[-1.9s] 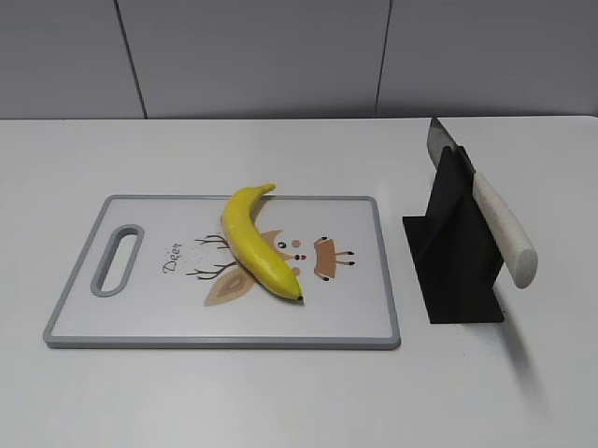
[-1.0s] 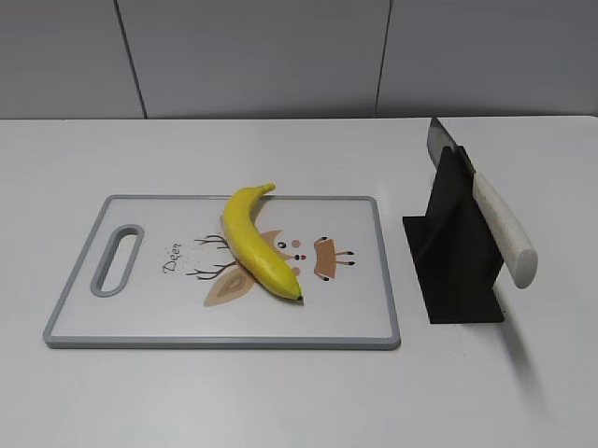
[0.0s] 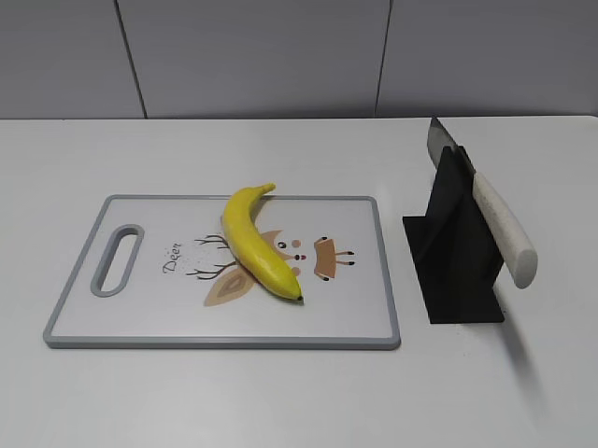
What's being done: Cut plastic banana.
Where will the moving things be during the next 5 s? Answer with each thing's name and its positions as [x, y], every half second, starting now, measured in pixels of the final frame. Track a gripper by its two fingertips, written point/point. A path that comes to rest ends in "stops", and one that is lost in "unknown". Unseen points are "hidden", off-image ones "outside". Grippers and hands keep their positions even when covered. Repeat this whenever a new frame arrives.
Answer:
knife with white handle: [480, 199] [480, 199] [480, 199] [480, 199] [480, 199] [480, 199] [480, 199] [487, 182] [495, 160] [499, 136] [429, 116]
robot's right gripper: outside outside outside outside outside [505, 231]/[572, 227] [469, 261]/[525, 257] [484, 260]/[505, 260] [503, 206]/[524, 207] [520, 185]/[540, 184] [480, 167]/[491, 159]

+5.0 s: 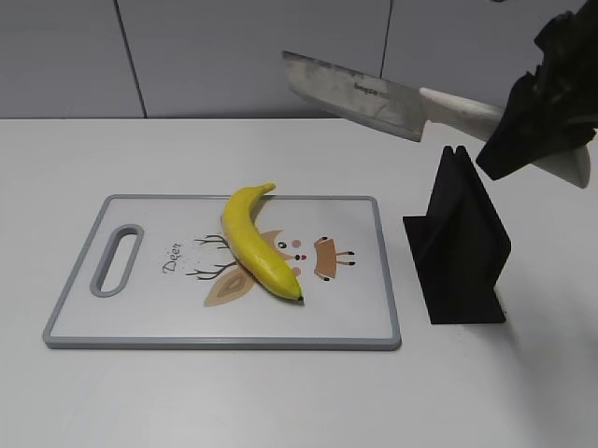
knife with white handle: [433, 116] [387, 116] [356, 131] [328, 144] [311, 147] [304, 152] [299, 150] [294, 148] [288, 178] [287, 202] [290, 208]
robot's left gripper: outside outside outside [122, 87]/[127, 142] [184, 135]/[181, 177] [187, 150]/[186, 151] [184, 150]/[183, 164] [183, 153]/[183, 159] [186, 172]/[186, 172] [204, 223]/[204, 223] [206, 221]/[206, 221]
robot's right gripper: [485, 169]/[498, 161] [469, 167]/[474, 154] [436, 158]/[437, 145] [415, 161]/[413, 148] [388, 166]/[386, 154] [384, 170]/[382, 158] [369, 163]/[367, 151] [369, 162]/[367, 150] [366, 175]/[364, 163] [359, 234]/[358, 224] [359, 236]/[358, 225]

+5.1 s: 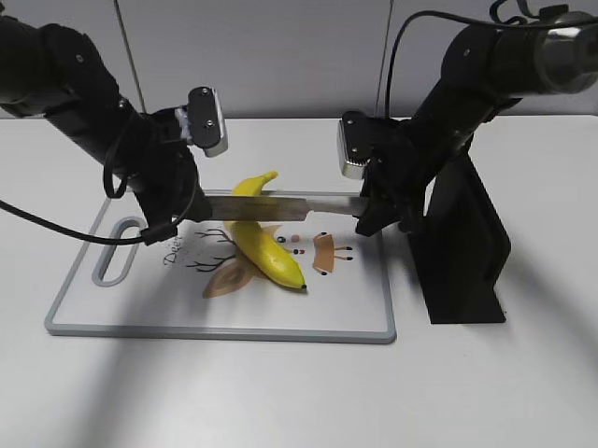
knife with white handle: [291, 208] [289, 191] [297, 156] [295, 147] [329, 117] [390, 71] [448, 25] [484, 35] [499, 97] [507, 131] [515, 161]
robot's left gripper: [206, 221]/[206, 222] [201, 206]/[201, 206] [196, 176]/[196, 179] [194, 122]/[202, 172] [124, 63]/[151, 111] outside/[31, 65] outside outside outside stops
robot's right gripper: [359, 233]/[358, 223] [360, 207]/[359, 195] [370, 170]/[368, 157] [373, 183]/[371, 172] [394, 144]/[396, 133] [421, 109]/[430, 101] [480, 71]/[497, 68] [505, 84]/[525, 83] [511, 154]/[531, 154] [526, 168]/[547, 167] [533, 217]/[554, 217]

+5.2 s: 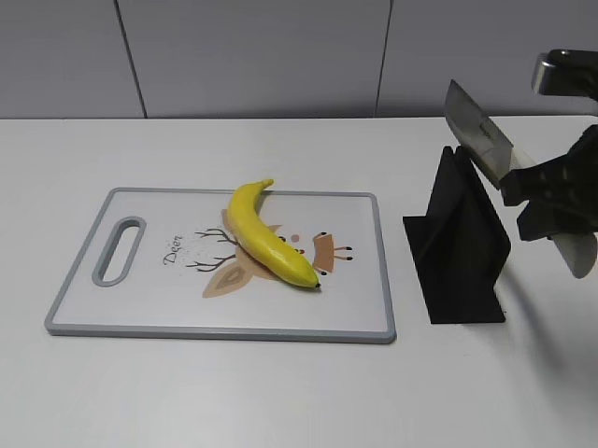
knife with white handle: [519, 175] [519, 168] [515, 169] [510, 178] [510, 179] [513, 180] [517, 179] [521, 182] [525, 186] [525, 175] [516, 187]
robot's right gripper: [526, 234]/[546, 235] [525, 224]/[546, 224] [527, 222]/[547, 222] [517, 240]/[537, 241] [515, 244]/[534, 244] [523, 238]/[543, 238] [530, 239]/[551, 239] [530, 250]/[550, 249] [538, 240]/[559, 240] [541, 228]/[564, 226] [523, 245]/[546, 244]

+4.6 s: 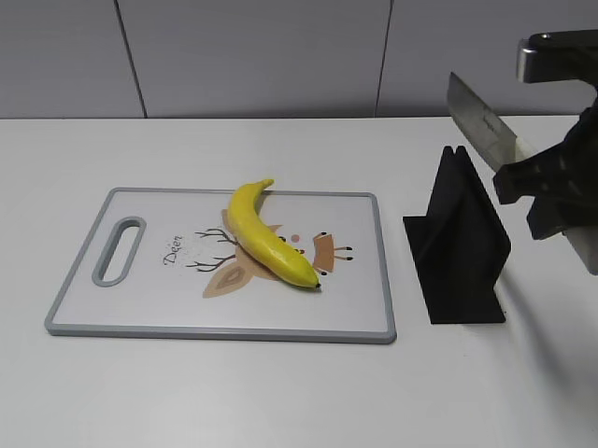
knife with white handle: [525, 172] [514, 190] [508, 203] [502, 216] [496, 230] stops
robot's right gripper: [539, 229]/[562, 228] [523, 246]/[545, 245] [513, 263]/[535, 262] [481, 255]/[530, 254] [490, 243]/[553, 235] outside outside stops

